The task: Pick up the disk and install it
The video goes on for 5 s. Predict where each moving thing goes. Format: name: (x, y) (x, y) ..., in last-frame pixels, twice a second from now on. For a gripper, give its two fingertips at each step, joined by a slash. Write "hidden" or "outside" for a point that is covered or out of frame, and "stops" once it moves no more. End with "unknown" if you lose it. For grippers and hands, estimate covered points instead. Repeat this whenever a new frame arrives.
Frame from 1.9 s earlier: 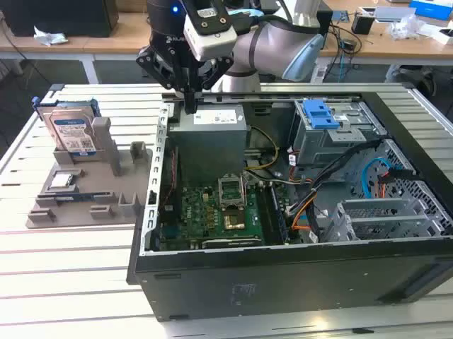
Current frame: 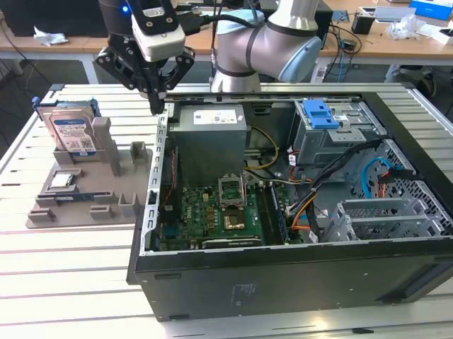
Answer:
gripper: (157, 111)/(157, 111) (149, 112)/(149, 112) (143, 112)/(143, 112) (136, 112)/(135, 112) (128, 112)/(128, 112) (120, 112)/(120, 112) (113, 112)/(113, 112) (108, 112)/(108, 112) (102, 112)/(101, 112) (92, 112)/(92, 112) (86, 112)/(86, 112)

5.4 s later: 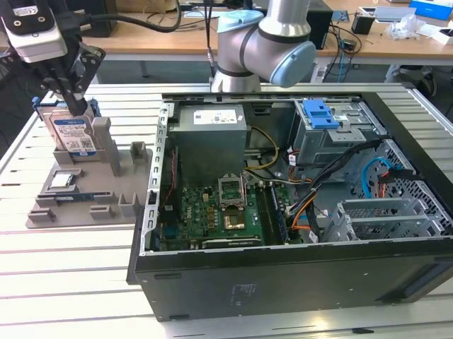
gripper: (81, 113)/(81, 113) (74, 113)/(74, 113) (65, 110)/(64, 110) (58, 109)/(58, 109) (52, 109)/(52, 109) (46, 108)/(46, 108) (40, 108)/(40, 108) (40, 106)/(39, 106) (40, 104)/(40, 104) stops

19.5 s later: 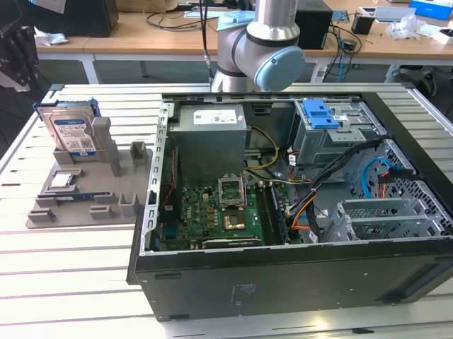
gripper: (36, 99)/(35, 100) (38, 95)/(32, 104) (38, 92)/(30, 106) (40, 92)/(29, 107) (40, 91)/(30, 106) (42, 90)/(31, 104) (43, 89)/(33, 104) (44, 89)/(33, 104) (44, 91)/(34, 105) stops

